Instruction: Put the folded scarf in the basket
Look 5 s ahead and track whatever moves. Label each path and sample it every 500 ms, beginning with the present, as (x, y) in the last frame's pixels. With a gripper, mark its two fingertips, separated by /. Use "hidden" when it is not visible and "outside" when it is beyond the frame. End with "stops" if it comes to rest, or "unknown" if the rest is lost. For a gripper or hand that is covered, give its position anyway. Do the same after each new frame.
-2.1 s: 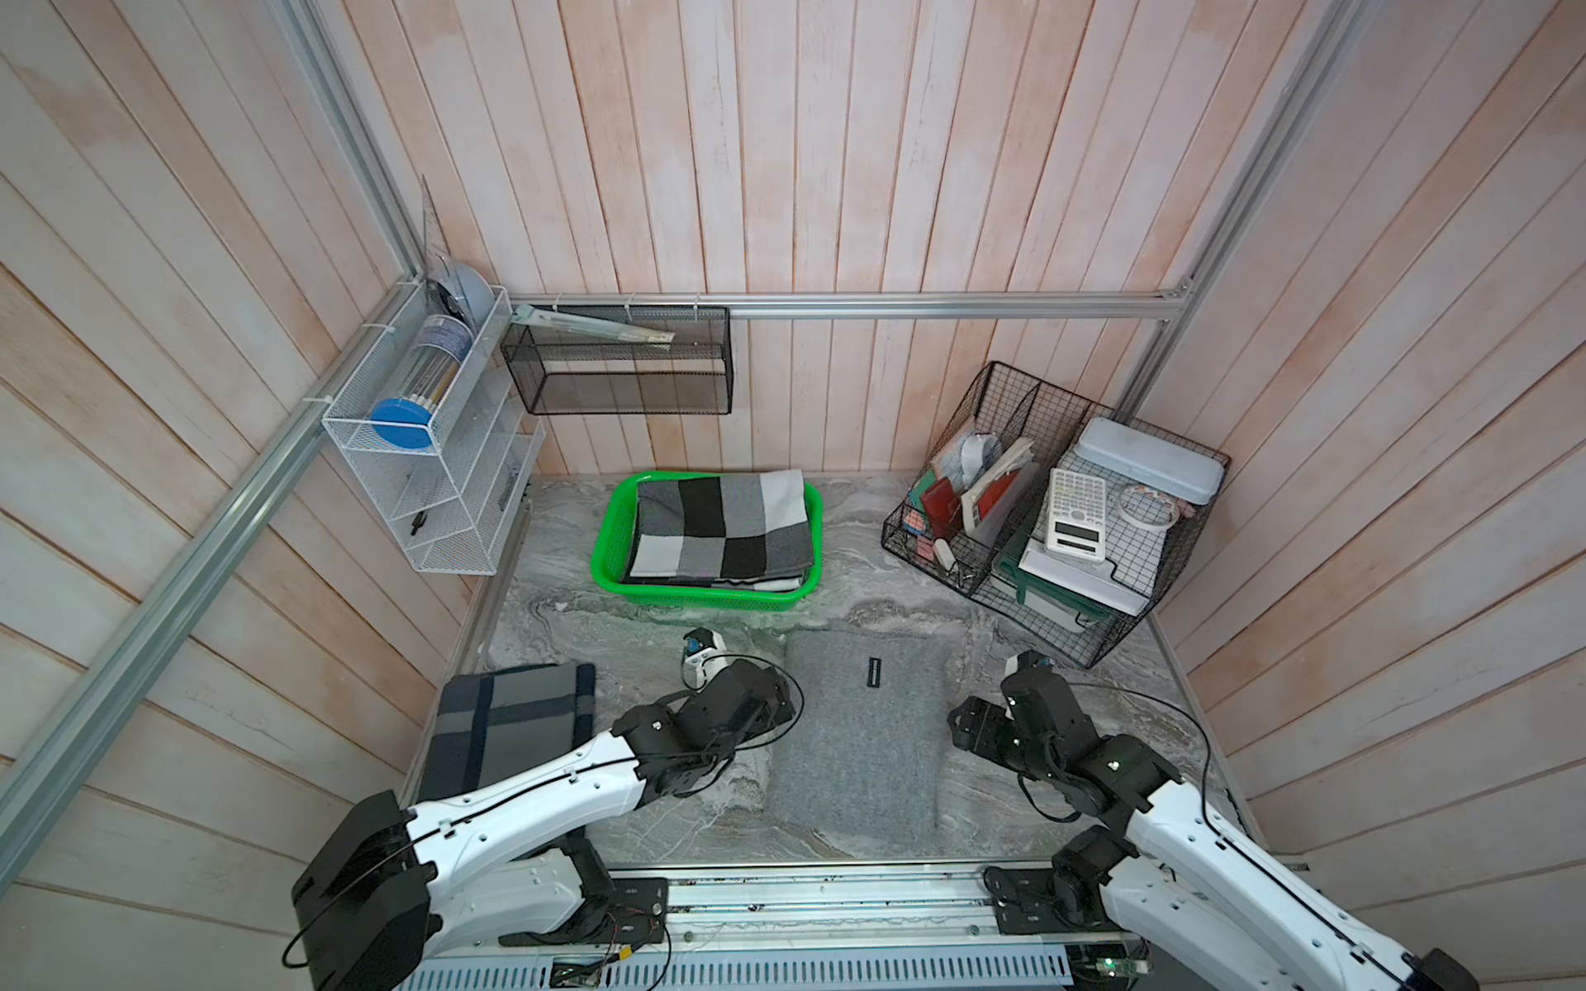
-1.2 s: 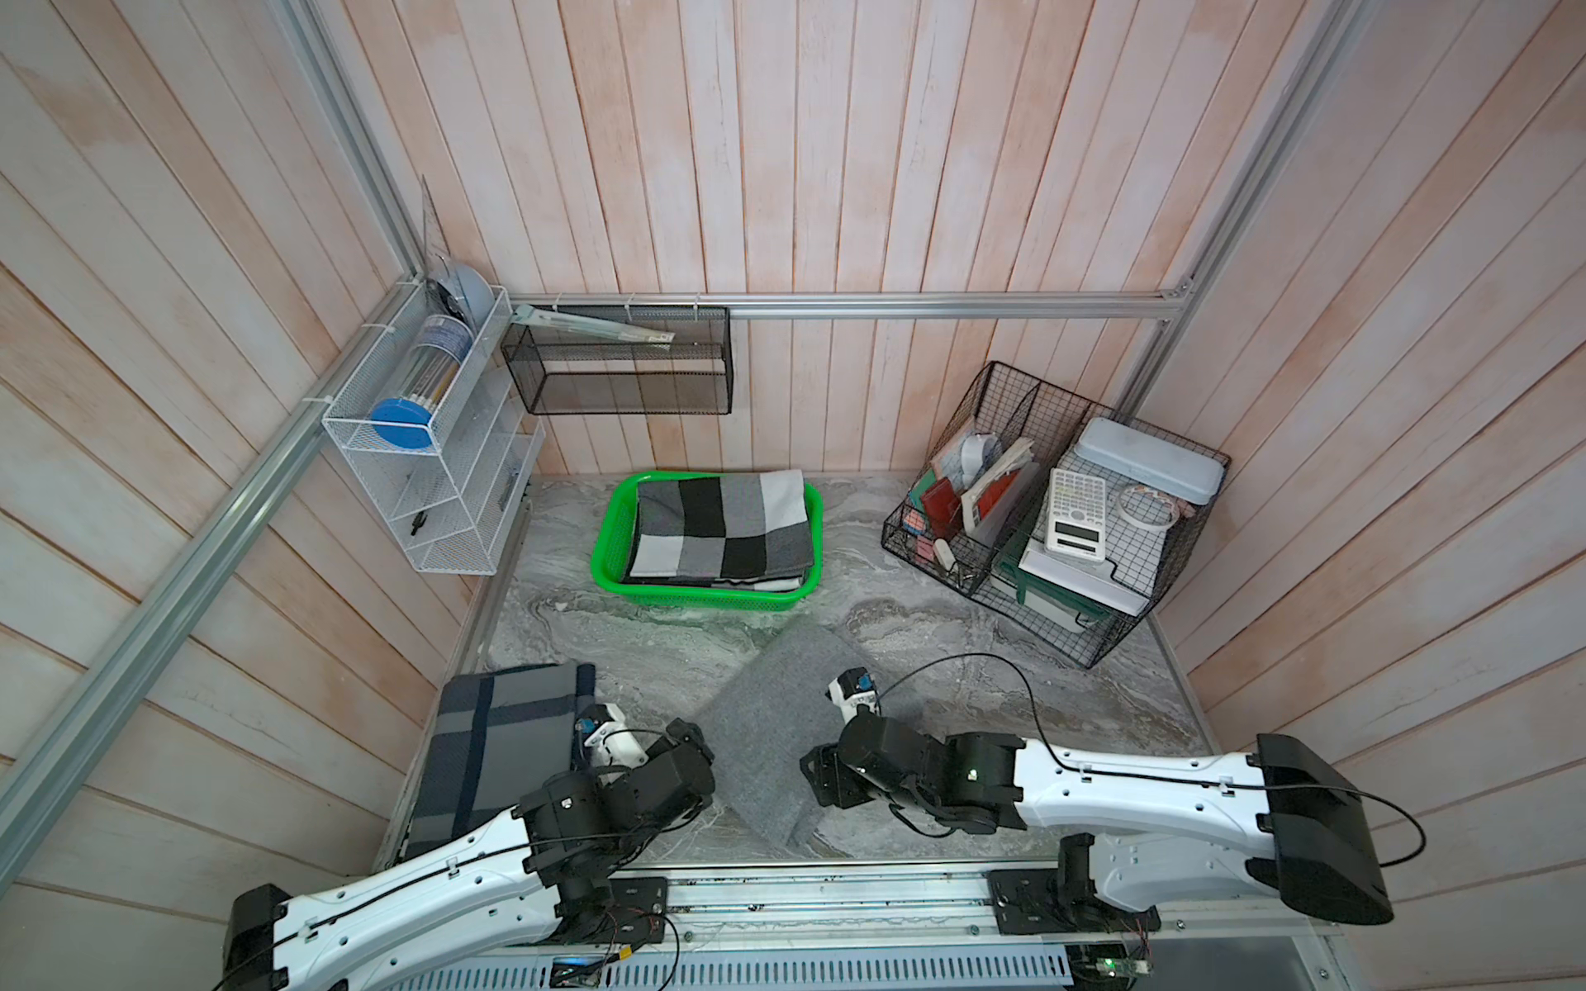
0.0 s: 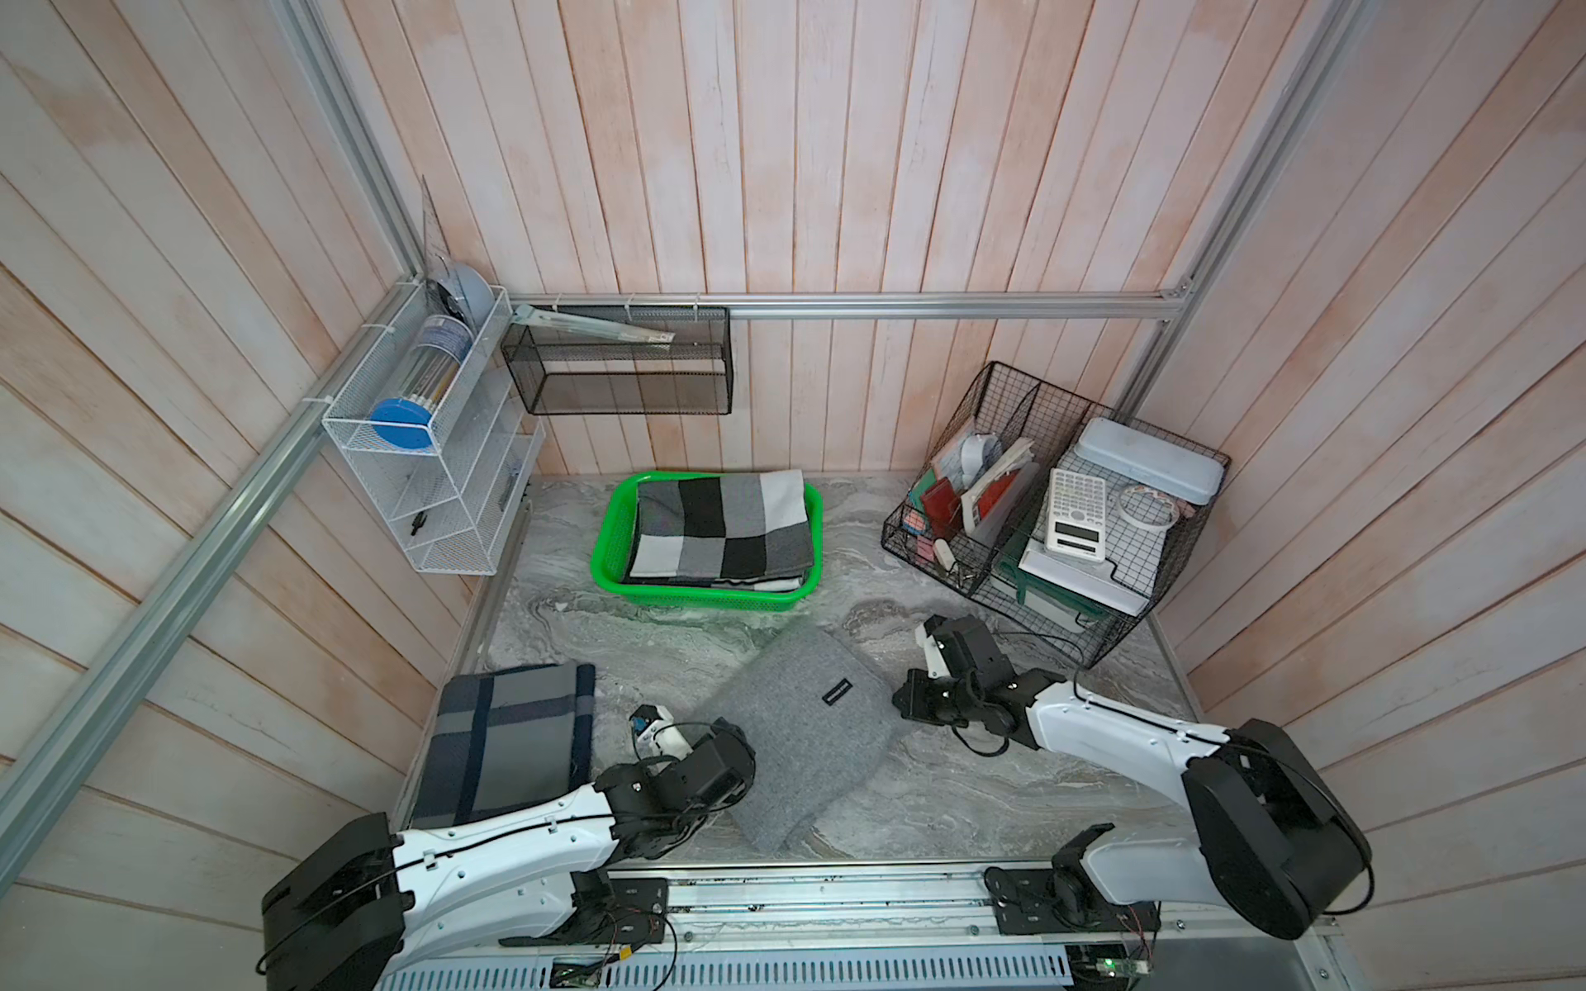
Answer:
folded grey scarf: (798, 728) (790, 736) (796, 736) (801, 732) (812, 730) (840, 723) (843, 723) (844, 713) (793, 595) (746, 518) (737, 516)
robot's left gripper: (695, 776)/(740, 732) (703, 712)/(757, 687) (710, 695)/(774, 705) (705, 696)/(769, 716) (718, 697)/(780, 723) (708, 719)/(769, 730) (756, 729)/(781, 732) (784, 702)/(789, 703) (713, 592)/(718, 591) (668, 523)/(672, 522) (611, 523)/(664, 507)
robot's right gripper: (894, 702)/(897, 703) (893, 754)/(925, 756) (903, 714)/(940, 729) (861, 703)/(892, 716) (889, 712)/(892, 713) (914, 711)/(918, 712) (913, 713)/(916, 714) (912, 690)/(914, 691) (886, 567)/(889, 568) (819, 484)/(822, 486) (786, 477)/(810, 485)

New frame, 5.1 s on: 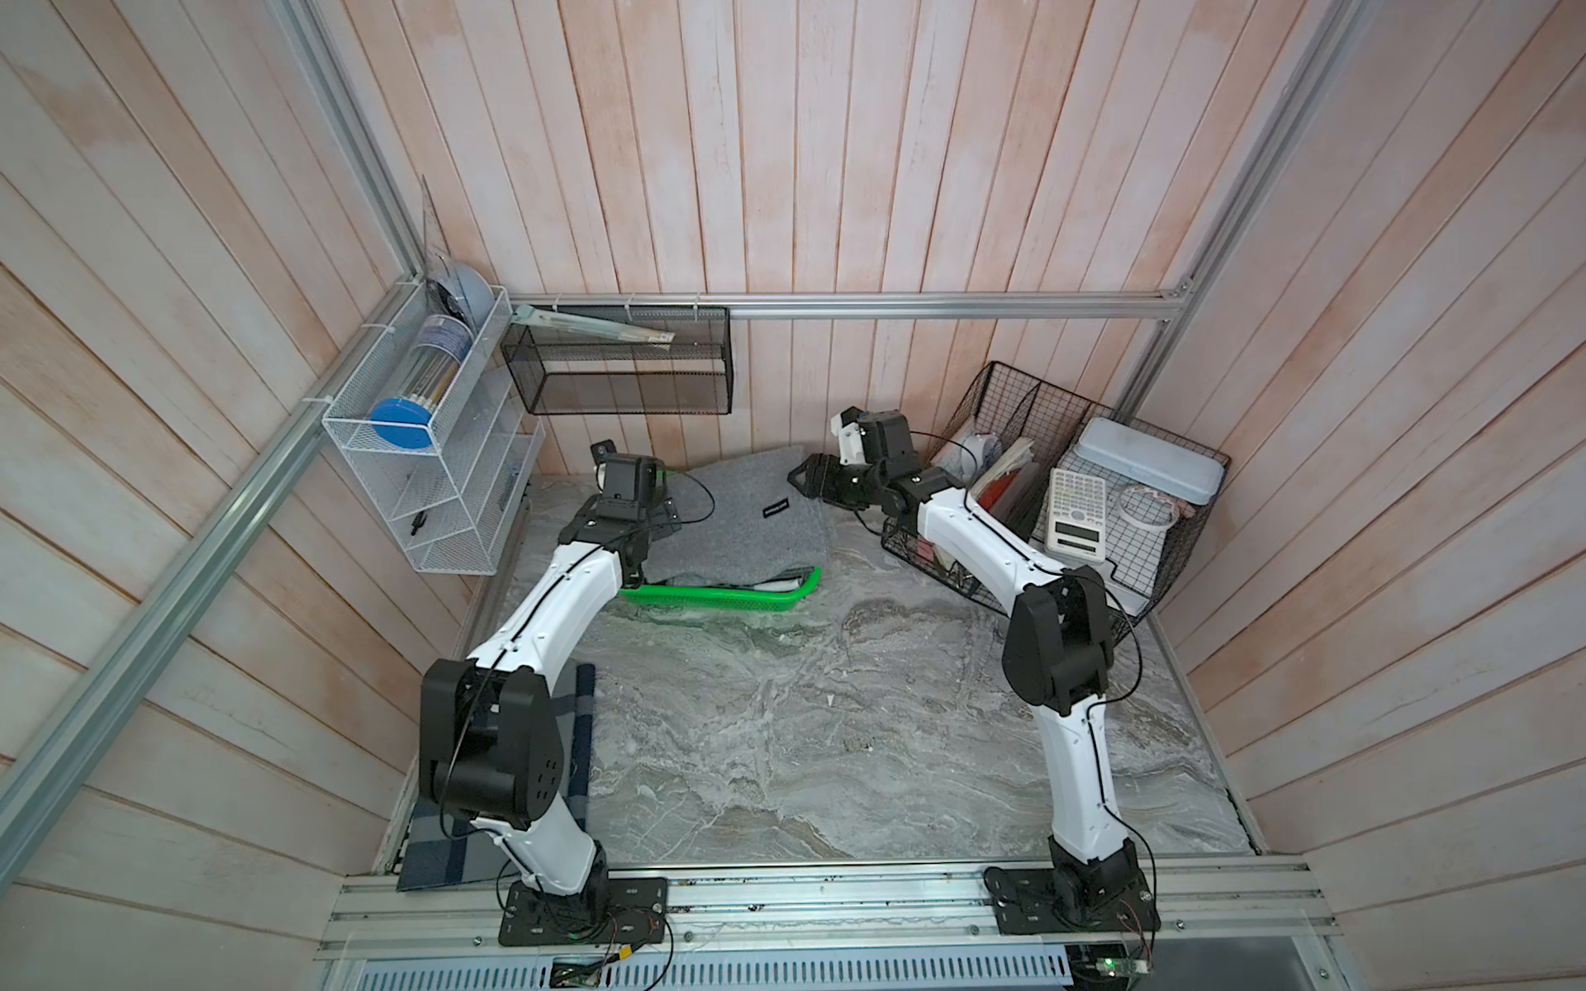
folded navy and grey plaid scarf: (501, 771) (501, 771) (501, 771) (501, 771) (532, 758) (627, 721) (719, 726) (719, 726) (719, 726) (719, 726) (778, 730)
robot's left gripper: (607, 523)/(660, 506) (562, 641)/(615, 610) (551, 707)/(592, 677) (578, 705)/(594, 692) (620, 689)/(622, 688) (716, 685)/(718, 685) (766, 700)/(805, 714) (677, 624)/(746, 638) (671, 619)/(740, 632) (642, 626)/(712, 626) (655, 646)/(718, 631)
robot's right gripper: (786, 477)/(811, 486) (843, 535)/(875, 543) (886, 633)/(918, 641) (894, 658)/(926, 668) (905, 668)/(937, 678) (913, 687)/(945, 696) (918, 698)/(950, 708) (907, 691)/(938, 701) (839, 687)/(871, 693) (790, 681)/(818, 686) (844, 707)/(847, 707)

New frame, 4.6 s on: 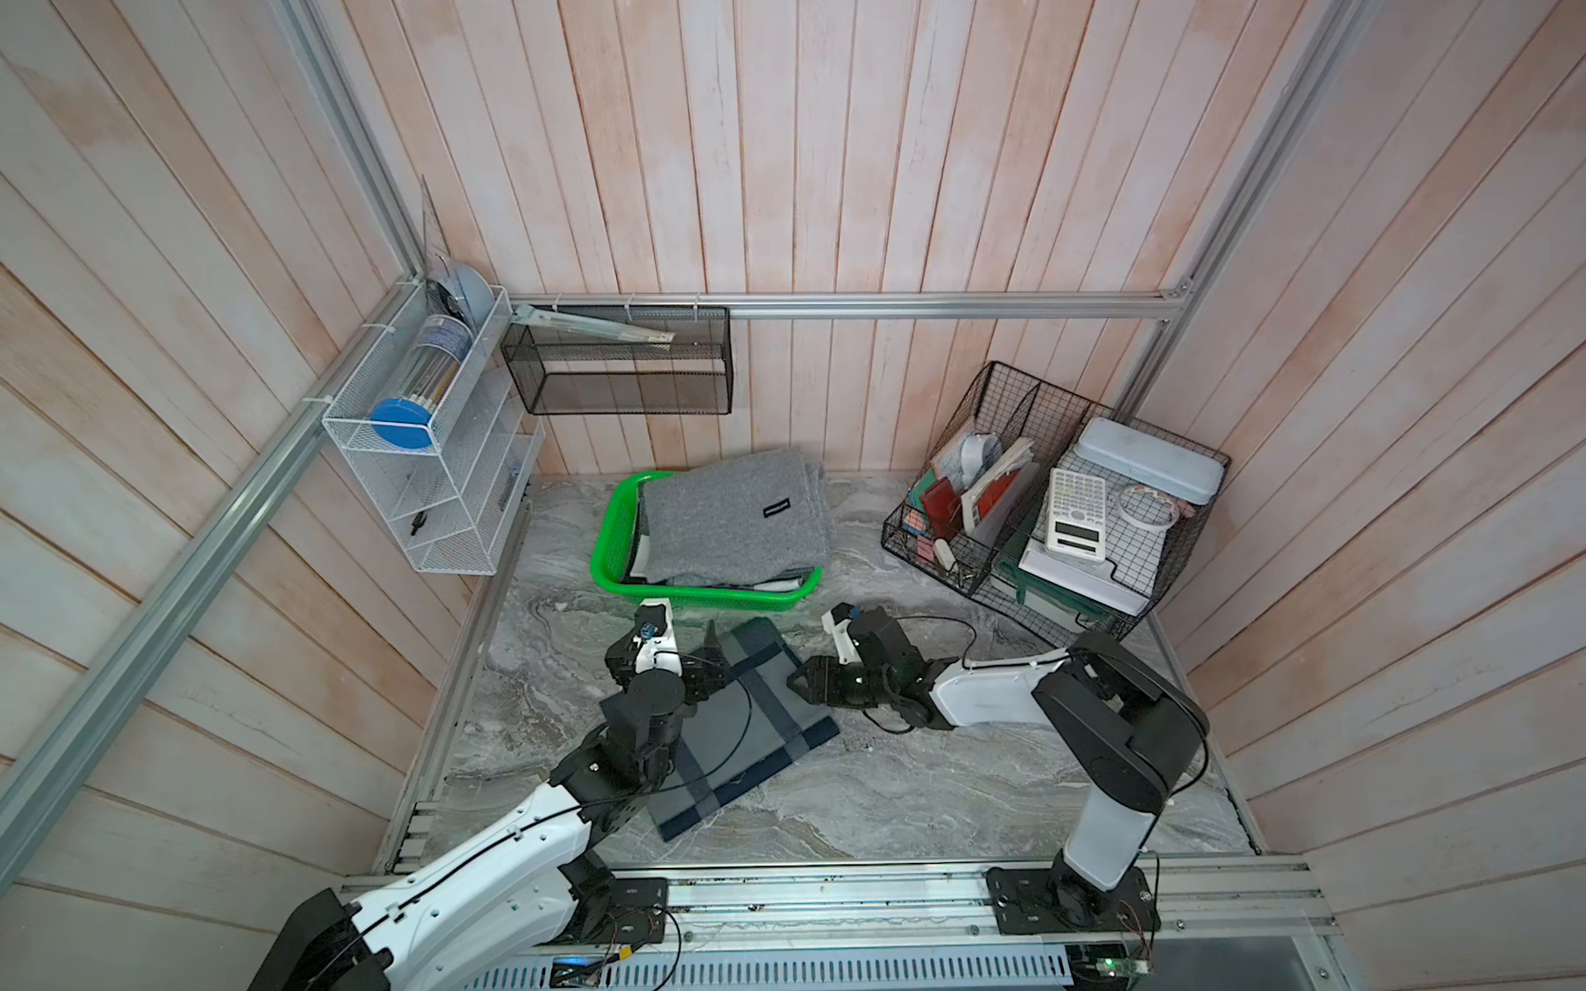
folded navy and grey plaid scarf: (719, 726) (793, 731) (833, 738) (832, 738) (828, 738) (817, 706) (780, 603) (737, 520) stops
robot's left gripper: (642, 627)/(711, 624) (665, 656)/(726, 638) (692, 703)/(746, 684) (715, 720)/(760, 703) (744, 707)/(751, 704) (744, 677)/(748, 676) (676, 557)/(680, 555) (649, 488)/(653, 486) (646, 483)/(678, 467) (609, 525)/(673, 513) (559, 634)/(624, 616)
robot's right gripper: (787, 684)/(810, 688) (877, 719)/(881, 719) (936, 709)/(973, 726) (898, 699)/(929, 712) (889, 709)/(891, 709) (885, 694)/(888, 695) (853, 564)/(857, 564) (801, 486)/(805, 486) (791, 472)/(820, 479) (876, 525)/(926, 528) (1016, 628)/(1085, 643)

